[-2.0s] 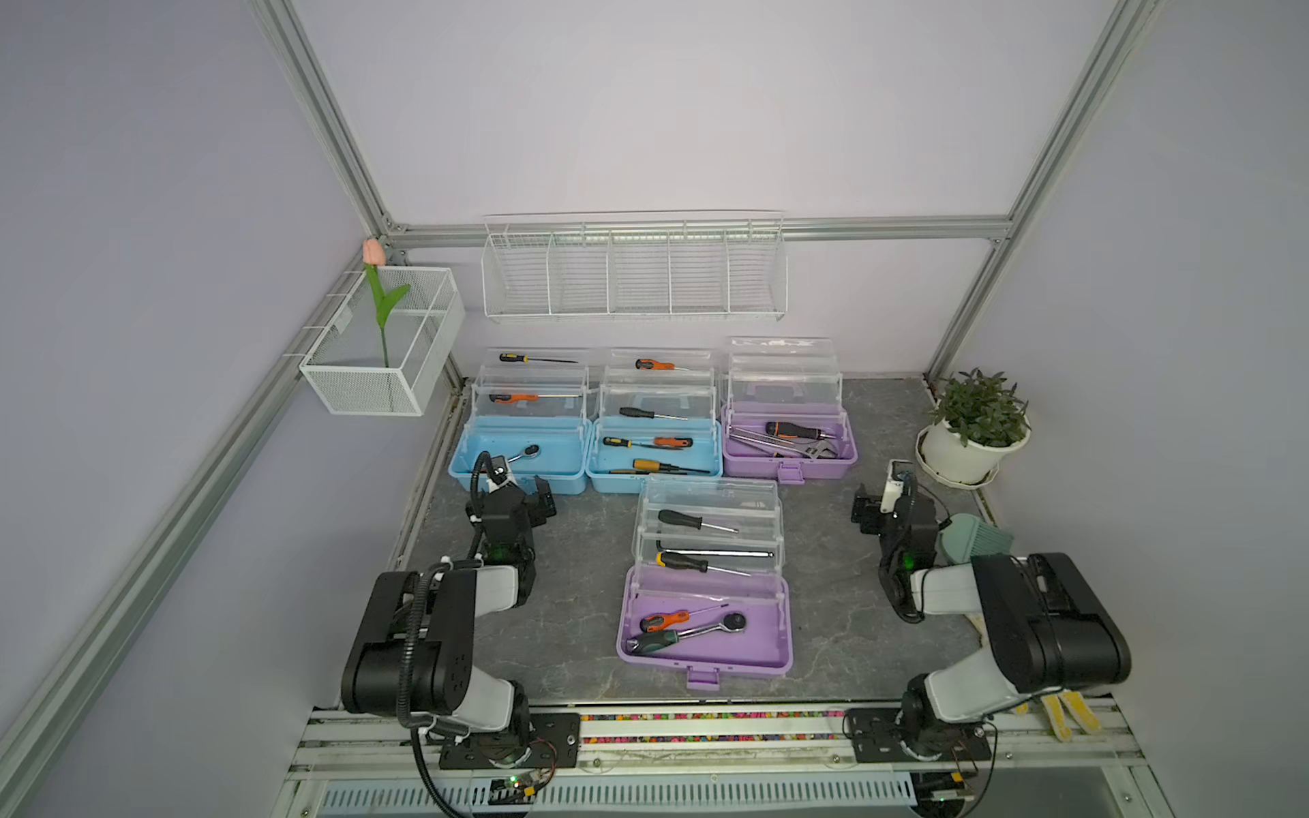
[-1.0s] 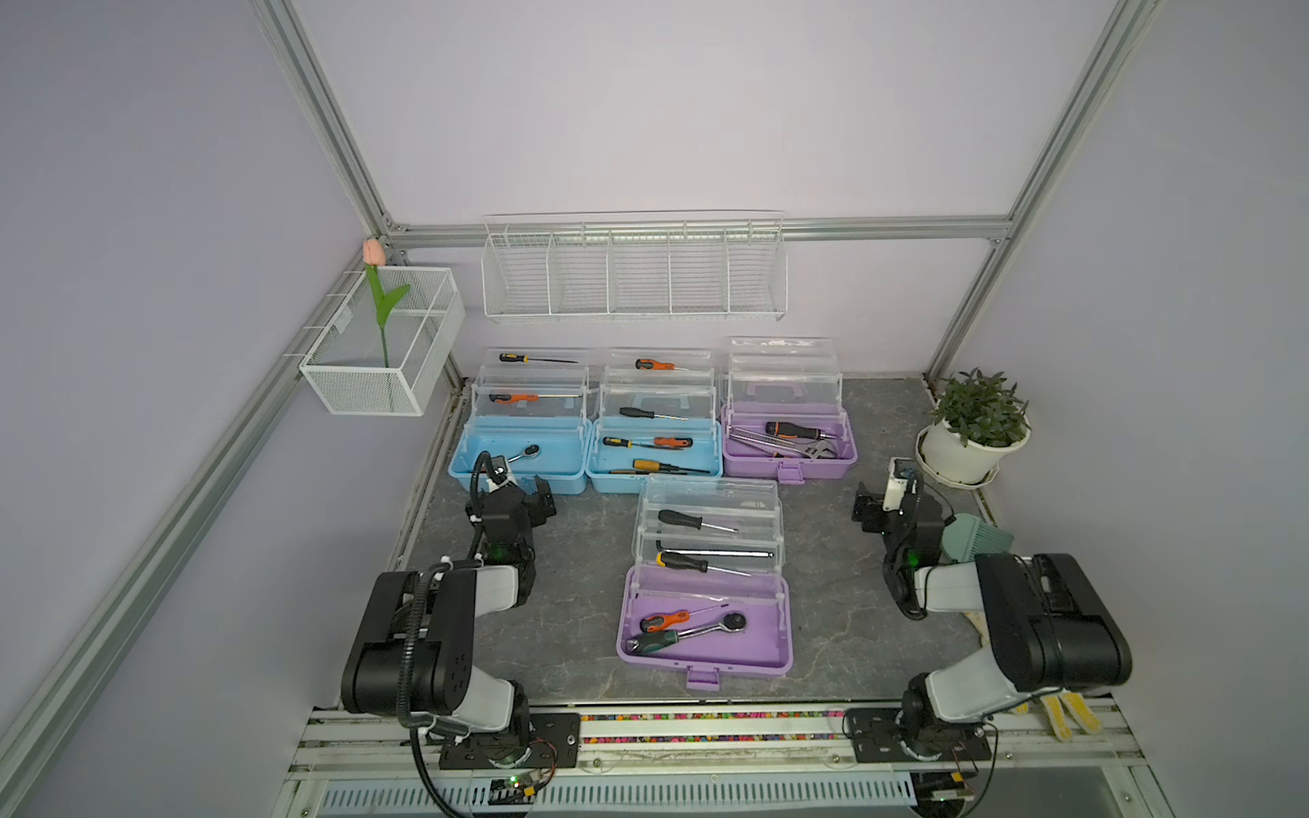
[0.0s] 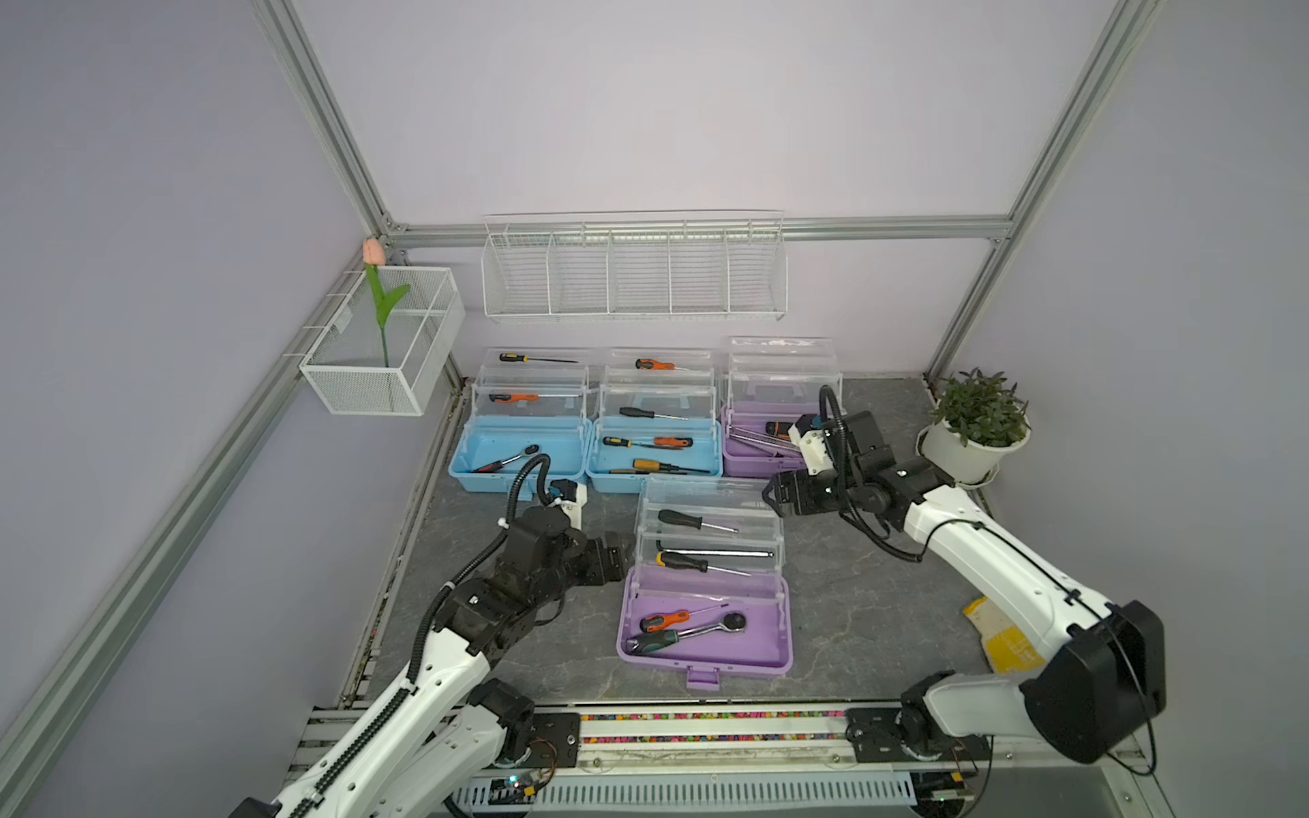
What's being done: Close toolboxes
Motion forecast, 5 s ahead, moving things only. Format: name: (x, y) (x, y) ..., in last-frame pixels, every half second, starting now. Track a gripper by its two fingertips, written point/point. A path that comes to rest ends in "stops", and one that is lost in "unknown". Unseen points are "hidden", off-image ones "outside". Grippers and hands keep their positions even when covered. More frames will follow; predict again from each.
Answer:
purple toolbox with ratchet and screwdrivers: (706, 581) (706, 581) (712, 595) (714, 589) (714, 585) (714, 585) (713, 584) (708, 578) (691, 552) stops
robot's left gripper: (589, 542)/(633, 539) (628, 587)/(667, 586) (644, 612)/(682, 611) (644, 609)/(683, 607) (645, 582)/(686, 586) (618, 558)/(664, 564) (573, 538)/(627, 539) (563, 533)/(617, 528) (565, 529)/(616, 520) stops
robot's right gripper: (764, 496)/(805, 491) (733, 508)/(774, 502) (683, 503)/(719, 491) (759, 499)/(806, 488) (807, 623)/(865, 623) (789, 621)/(831, 625) (812, 616)/(832, 617) (808, 578)/(816, 576) (771, 527)/(811, 510) (784, 562)/(825, 571) (766, 570)/(794, 577)

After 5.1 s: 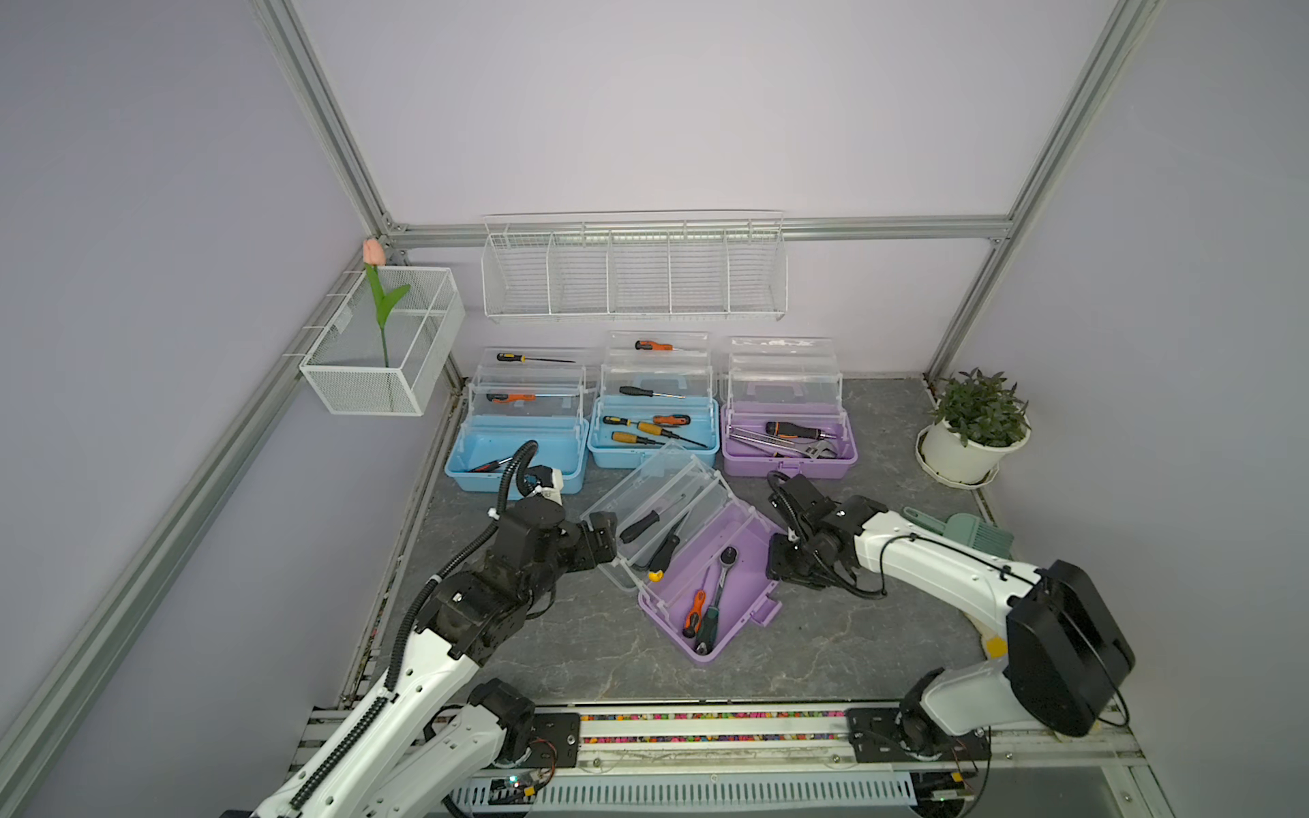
purple toolbox with ratchet and screwdrivers: (691, 552) (704, 588) (721, 571) (724, 566) (724, 566) (724, 566) (709, 559) (691, 551) (685, 547) (685, 546) (698, 546)
robot's left gripper: (563, 527)/(613, 517) (556, 530)/(608, 520) (561, 540)/(601, 528) (604, 570)/(621, 564) (616, 591)/(629, 585) (626, 586)/(628, 585) (609, 569)/(611, 569) (592, 543)/(595, 543) (597, 530)/(600, 530) (612, 521)/(615, 521) (653, 511)/(672, 516)
robot's right gripper: (768, 572)/(793, 578) (796, 565)/(803, 566) (796, 522)/(801, 522) (783, 509)/(819, 511) (800, 551)/(828, 552) (793, 550)/(817, 552) (792, 513)/(811, 517) (769, 512)/(780, 515) (752, 513)/(760, 515) stops

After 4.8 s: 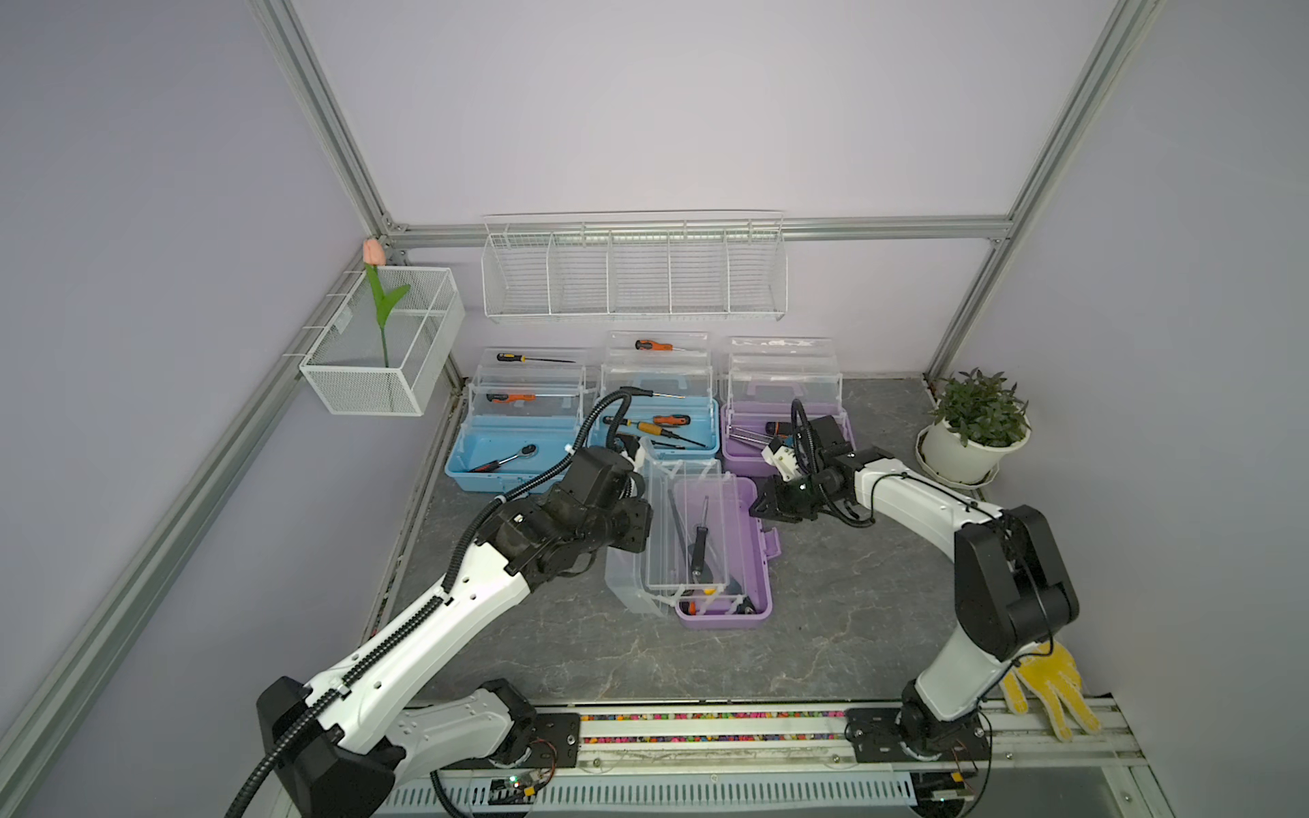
purple toolbox with ratchet and screwdrivers: (693, 546) (703, 546) (711, 546) stops
robot's left gripper: (637, 512)/(652, 515) (670, 508)/(693, 514) (713, 509)/(739, 517) (736, 517)/(763, 527) (690, 507)/(738, 521) (681, 514)/(725, 524) (675, 508)/(715, 514) stops
robot's right gripper: (749, 514)/(757, 515) (753, 512)/(761, 514) (790, 491)/(798, 494) (791, 517)/(798, 520) (792, 513)/(809, 519) (789, 525)/(808, 533) (769, 542)/(787, 548) (773, 542)/(784, 545) (779, 545)/(783, 546) (785, 538)/(791, 539) (762, 534)/(778, 539)

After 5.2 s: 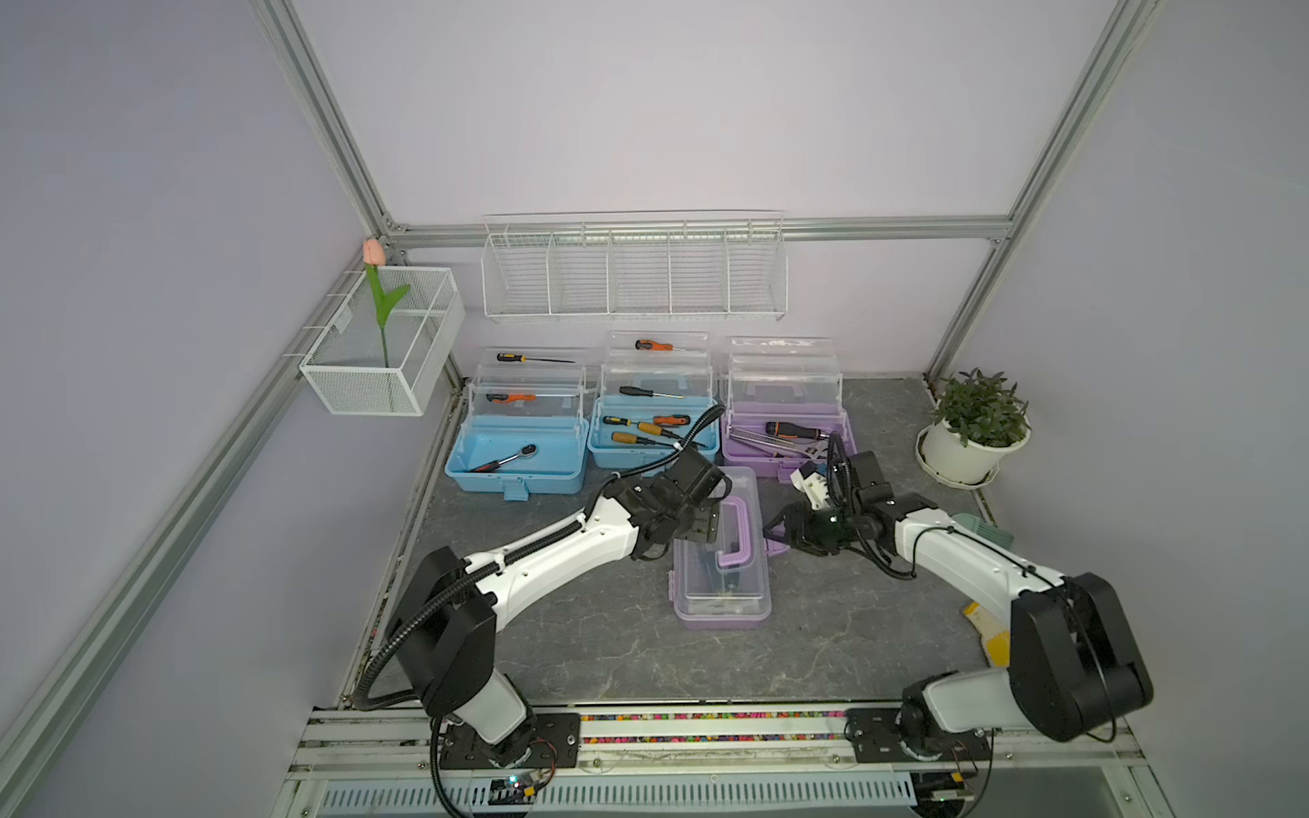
robot's right gripper: (762, 533)/(778, 540) (761, 530)/(771, 535) (762, 533)/(769, 536) (763, 536)/(770, 539) (762, 548)/(769, 550) (778, 534)/(786, 537) (772, 550)/(779, 551) (758, 541)/(764, 543) (749, 552)/(755, 553) (761, 540)/(772, 541) (803, 495)/(829, 504)

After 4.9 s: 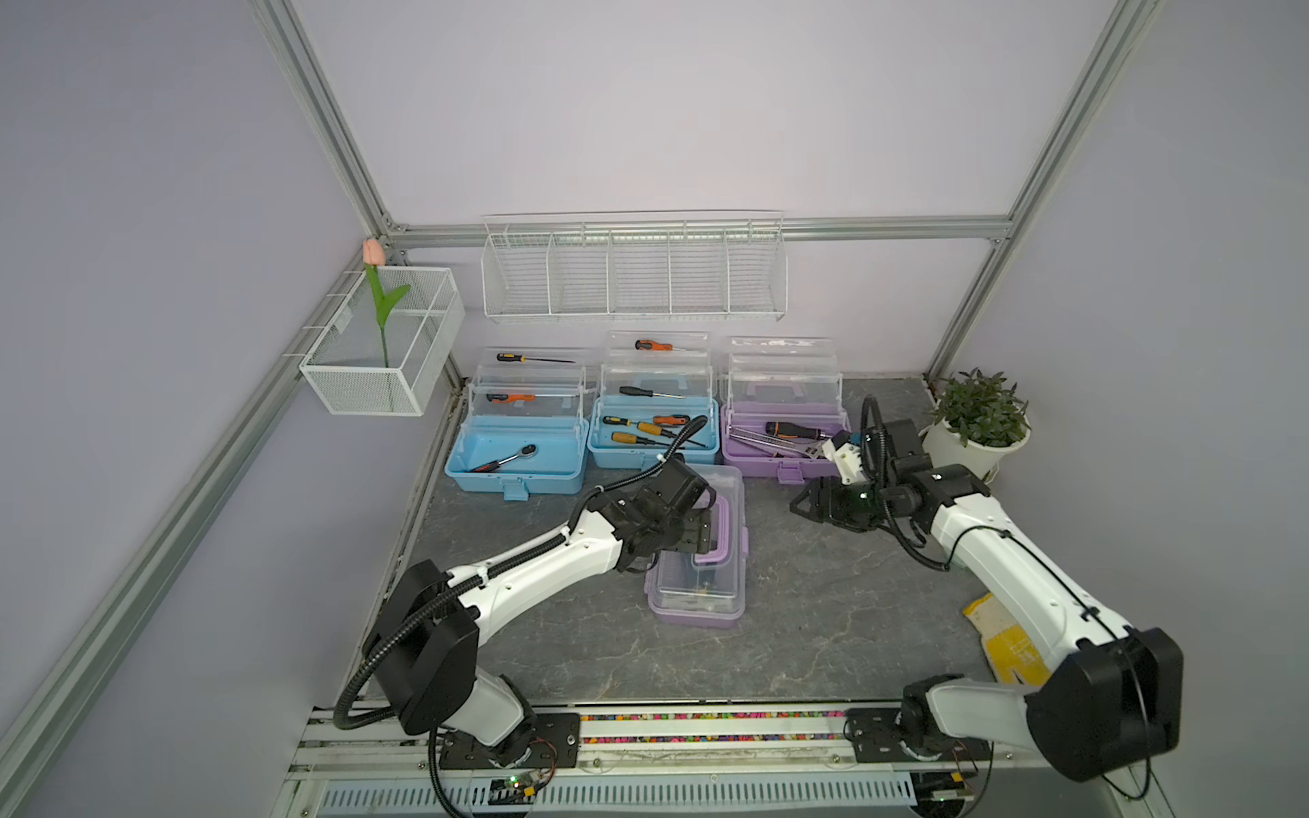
purple toolbox with ratchet and screwdrivers: (700, 544) (675, 538) (614, 526) stops
purple toolbox with wrenches: (787, 413) (787, 413) (787, 413) (787, 413) (797, 440) (804, 465) (806, 470) (806, 470) (800, 474) (789, 513) (787, 530)
robot's left gripper: (660, 524)/(704, 529) (636, 517)/(677, 520) (568, 506)/(614, 505) (565, 490)/(621, 491) (582, 503)/(636, 509) (594, 502)/(647, 508) (607, 507)/(658, 513) stops
robot's right gripper: (792, 507)/(818, 514) (838, 470)/(867, 483) (795, 437)/(821, 441) (744, 447)/(769, 444) (770, 492)/(793, 487) (825, 542)/(861, 547) (810, 535)/(841, 550) (814, 533)/(842, 543) (843, 536)/(861, 542) (873, 535)/(882, 536) (867, 535)/(873, 534)

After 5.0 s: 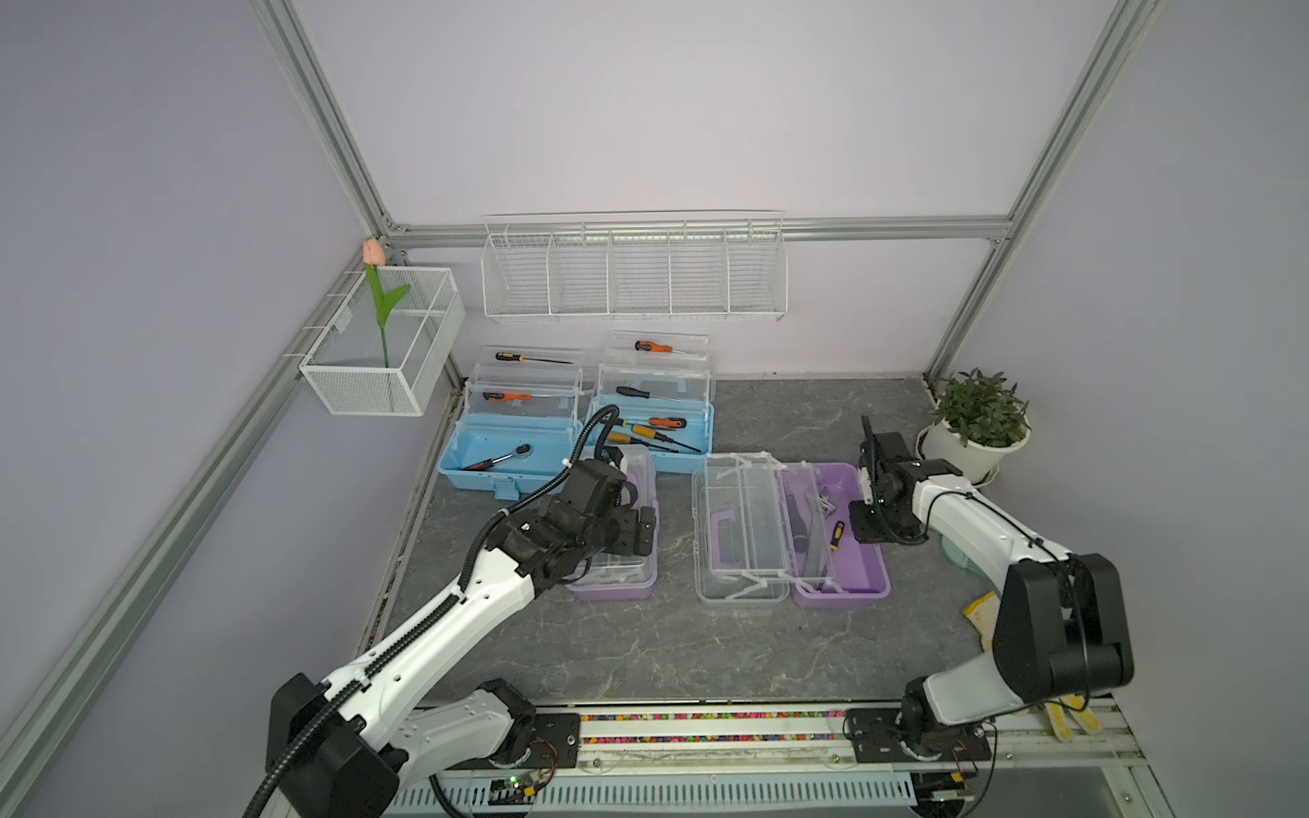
purple toolbox with ratchet and screwdrivers: (612, 526) (609, 526) (588, 526) (567, 526) stops
purple toolbox with wrenches: (787, 530) (757, 536) (752, 537) (747, 538) (747, 538) (747, 538) (746, 537) (740, 535) (729, 535) (713, 551) (736, 549)
robot's left gripper: (601, 515)/(653, 522) (590, 496)/(642, 504) (574, 492)/(626, 495) (545, 503)/(599, 506) (606, 532)/(636, 532) (641, 552)/(656, 550) (652, 555)/(654, 554) (645, 541)/(646, 541) (643, 517)/(644, 517) (674, 505)/(675, 505) (655, 511)/(662, 512)
robot's right gripper: (867, 535)/(873, 534) (833, 530)/(839, 530) (827, 535)/(832, 535) (824, 535)/(830, 535) (824, 535)/(830, 535) (824, 535)/(830, 535) (824, 536)/(829, 536) (820, 539)/(825, 539) (805, 545)/(811, 545) (788, 551)/(793, 551) (813, 544)/(818, 544)

